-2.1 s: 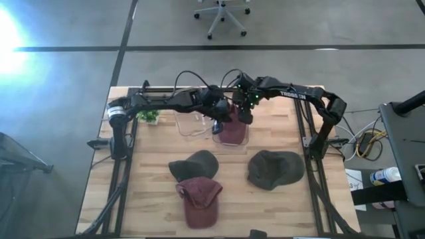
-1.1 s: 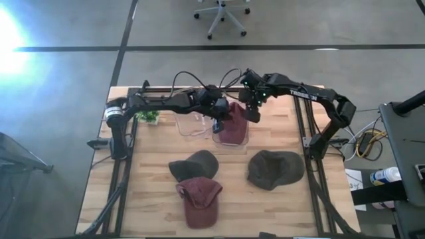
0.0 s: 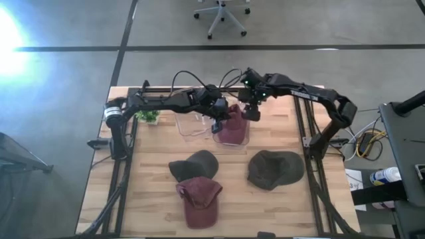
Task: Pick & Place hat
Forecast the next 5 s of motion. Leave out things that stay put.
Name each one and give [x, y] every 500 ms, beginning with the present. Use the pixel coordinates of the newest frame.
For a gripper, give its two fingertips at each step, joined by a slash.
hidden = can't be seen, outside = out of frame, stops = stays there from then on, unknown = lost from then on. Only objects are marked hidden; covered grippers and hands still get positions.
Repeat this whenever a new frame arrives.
maroon cap: [232, 125] [232, 125] [232, 126] [233, 125] [233, 120] [233, 117] stops
maroon cap: [200, 201] [200, 201] [200, 201] [200, 201] [200, 201] [200, 201] [200, 201] [200, 201] [200, 201] [201, 201] [209, 196]
robot's left gripper: [231, 117]/[231, 117] [222, 136]/[222, 136] [224, 142]/[224, 142] [222, 143]/[222, 143] [221, 144]/[221, 144] [226, 138]/[226, 138] [214, 142]/[214, 142] [189, 179]/[189, 179] [174, 209]/[174, 209] [185, 200]/[185, 200] [198, 190]/[198, 190]
robot's right gripper: [244, 110]/[244, 105] [238, 129]/[238, 124] [232, 139]/[232, 136] [229, 136]/[229, 132] [229, 124]/[230, 121] [232, 126]/[233, 121] [239, 135]/[239, 130] [235, 159]/[235, 154] [226, 180]/[226, 175] [215, 191]/[217, 187] [211, 194]/[213, 189]

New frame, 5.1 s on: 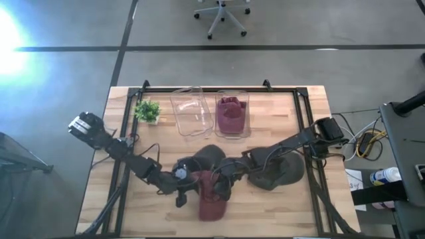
maroon cap: [211, 195] [213, 191] [216, 188] [216, 184] [214, 179] [210, 173] [205, 171] [219, 174] [225, 175] stops
robot's left gripper: [199, 188]/[199, 188] [202, 184]/[202, 184] [208, 177]/[208, 177] [208, 178]/[208, 178] [206, 183]/[206, 183] [190, 182]/[190, 182] [185, 182]/[185, 182] [193, 177]/[193, 177] [204, 185]/[204, 185] [209, 177]/[209, 177] [207, 177]/[207, 177]
robot's right gripper: [211, 194]/[212, 188] [204, 184]/[208, 175] [203, 178]/[207, 170] [204, 176]/[206, 171] [206, 172]/[206, 172] [202, 158]/[202, 158] [210, 165]/[210, 165] [234, 164]/[235, 164] [241, 171]/[244, 169] [245, 174]/[249, 169] [237, 184]/[241, 180]

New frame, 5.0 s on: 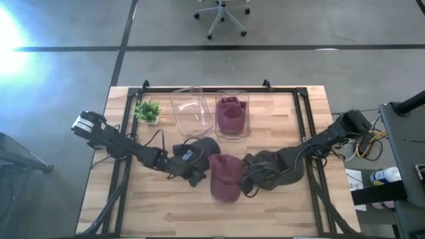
maroon cap: [226, 177] [226, 177] [227, 177] [229, 176] [231, 175] [230, 177] [222, 173] [219, 171] [217, 173] [218, 175] [220, 176]
dark gray cap: [198, 156] [198, 156] [199, 155] [203, 152] [208, 149] stops
robot's left gripper: [207, 177]/[207, 177] [210, 177]/[210, 177] [210, 171]/[213, 173] [213, 169]/[216, 172] [223, 168]/[225, 172] [224, 176]/[225, 179] [212, 168]/[215, 172] [206, 165]/[209, 170] [197, 162]/[201, 170] [196, 187]/[199, 197] [214, 195]/[217, 205]
robot's right gripper: [237, 184]/[241, 180] [235, 190]/[239, 186] [236, 196]/[240, 192] [239, 198]/[242, 194] [239, 196]/[242, 192] [239, 196]/[242, 192] [238, 196]/[241, 193] [225, 188]/[228, 184] [216, 178]/[220, 175] [218, 178]/[221, 175] [224, 181]/[226, 176]

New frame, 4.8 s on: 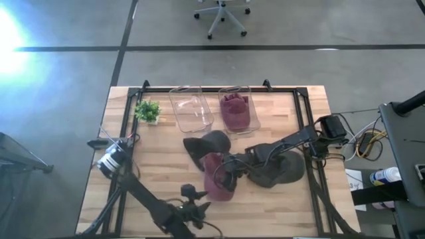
maroon cap: [219, 176] [220, 177] [220, 179] [232, 180] [236, 162] [235, 131] [235, 106] [237, 106] [237, 107] [236, 109] [236, 111]
dark gray cap: [207, 149] [207, 149] [208, 149] [210, 153] stops
robot's left gripper: [209, 193]/[211, 203] [214, 191]/[217, 200] [215, 183]/[219, 191] [221, 186]/[221, 186] [226, 157]/[226, 157] [221, 106]/[222, 106] [225, 109]/[225, 109] [227, 108]/[228, 108] [225, 114]/[225, 114] [225, 120]/[226, 120] [225, 121]/[225, 122]
robot's right gripper: [223, 181]/[225, 176] [225, 185]/[227, 180] [223, 189]/[225, 184] [226, 177]/[227, 172] [255, 141]/[257, 136] [260, 135]/[262, 129] [272, 129]/[274, 125] [274, 128]/[276, 124] [274, 129]/[277, 124] [271, 132]/[274, 129] [256, 111]/[260, 110]

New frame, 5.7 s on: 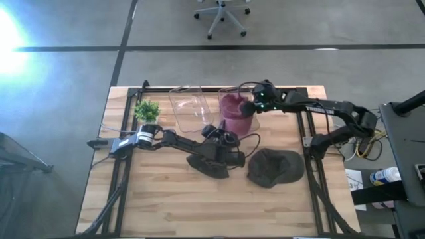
robot's left gripper: [224, 120]/[225, 120] [225, 119]/[227, 120] [227, 118]/[231, 120] [231, 119]/[235, 121] [235, 122]/[237, 125] [231, 122]/[234, 125] [232, 124]/[235, 127] [237, 134]/[240, 137] [220, 131]/[224, 134] [217, 131]/[221, 133] [218, 127]/[221, 128]
robot's right gripper: [242, 108]/[245, 107] [249, 105]/[254, 102] [255, 118]/[259, 113] [247, 108]/[253, 105] [249, 104]/[255, 100] [249, 105]/[254, 101] [248, 105]/[254, 101] [248, 105]/[254, 101] [249, 105]/[255, 101] [251, 100]/[256, 95] [243, 93]/[249, 89]

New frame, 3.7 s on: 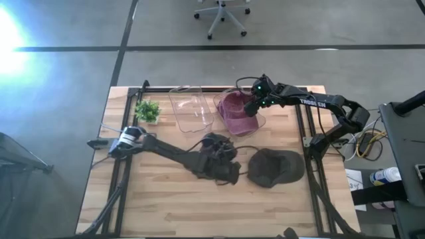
robot's left gripper: [230, 136]/[233, 140] [218, 129]/[222, 131] [215, 129]/[218, 129] [221, 126]/[224, 127] [229, 129]/[232, 130] [235, 129]/[238, 131] [235, 129]/[238, 131] [236, 126]/[239, 128] [233, 135]/[236, 137] [235, 127]/[238, 129] [241, 128]/[244, 130]
robot's right gripper: [248, 105]/[254, 101] [251, 103]/[256, 98] [248, 92]/[254, 88] [240, 97]/[245, 93] [233, 105]/[237, 101] [225, 105]/[228, 102] [219, 111]/[222, 108] [226, 103]/[228, 99] [245, 106]/[249, 102] [246, 113]/[250, 109] [247, 114]/[251, 109]

